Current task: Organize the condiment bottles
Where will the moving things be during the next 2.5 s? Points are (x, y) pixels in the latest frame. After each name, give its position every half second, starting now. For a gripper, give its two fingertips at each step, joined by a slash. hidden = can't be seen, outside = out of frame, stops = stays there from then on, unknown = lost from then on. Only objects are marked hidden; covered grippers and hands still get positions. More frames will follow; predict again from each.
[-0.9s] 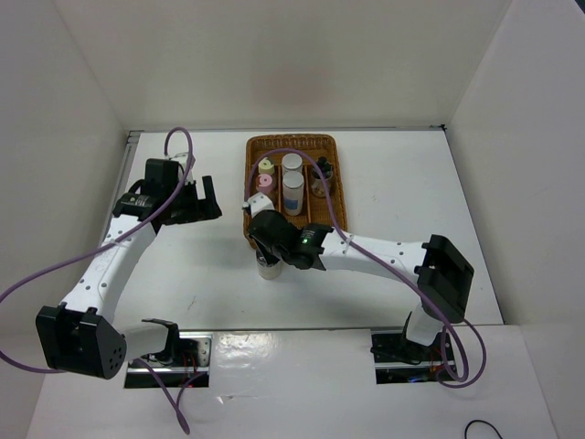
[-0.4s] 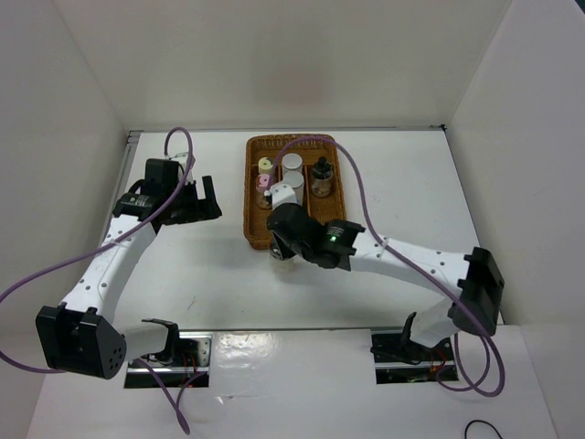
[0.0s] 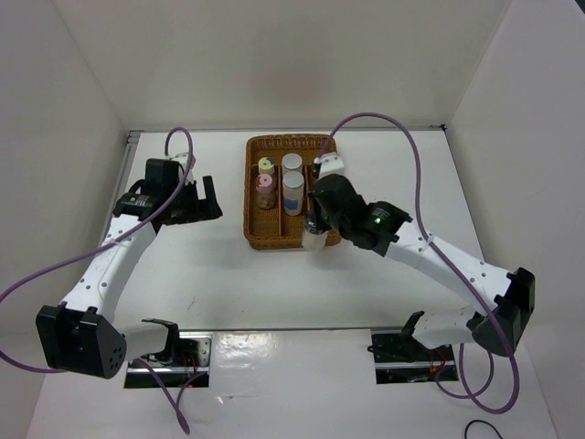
black-capped jar of white powder: (315, 231) (339, 208) (328, 200) stops
robot's right gripper: (316, 211)/(320, 210) (340, 189)/(344, 188) (328, 182)/(332, 181) (327, 184)/(330, 183) (313, 183)/(336, 180) (329, 164)/(362, 167)

